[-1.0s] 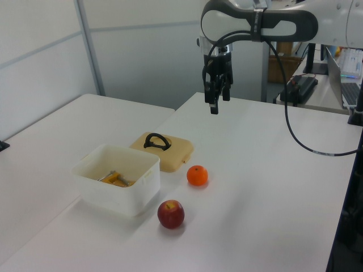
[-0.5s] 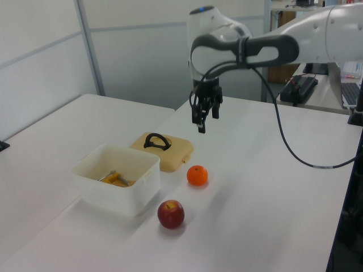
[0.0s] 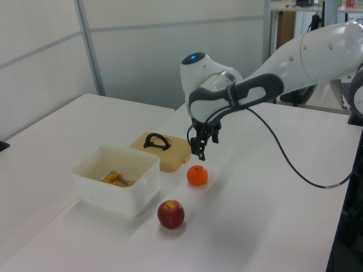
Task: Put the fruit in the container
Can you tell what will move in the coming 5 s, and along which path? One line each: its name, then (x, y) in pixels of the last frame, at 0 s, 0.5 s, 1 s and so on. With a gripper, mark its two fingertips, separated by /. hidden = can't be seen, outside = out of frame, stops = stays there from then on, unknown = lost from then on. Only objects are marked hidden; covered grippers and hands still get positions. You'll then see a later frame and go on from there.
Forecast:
orange: (197, 176) (197, 176) (200, 173) (200, 173) (195, 167) (184, 143) (156, 138) (136, 159) (139, 173) (140, 176) (140, 176)
gripper: (215, 142)/(203, 158) (211, 160)/(198, 178) (207, 163)/(194, 180) (205, 162)/(191, 180) (203, 166)/(192, 180) (193, 131)/(178, 142) (159, 137)/(139, 142) (143, 147)/(117, 152) (167, 142)/(145, 154) (176, 189)/(158, 207) (178, 205)/(162, 225)

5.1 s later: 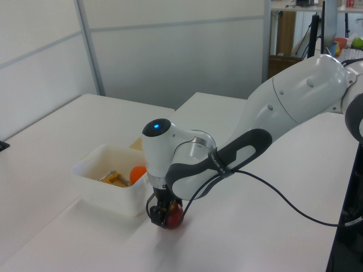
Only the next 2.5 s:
red apple: (170, 215) (152, 185) (138, 150) (134, 167) (126, 193) (126, 193)
gripper: (178, 207)/(163, 226) (162, 182)/(144, 197) (151, 147)/(129, 155) (146, 156)/(122, 163) (159, 148)/(135, 159) (186, 148)/(171, 164)

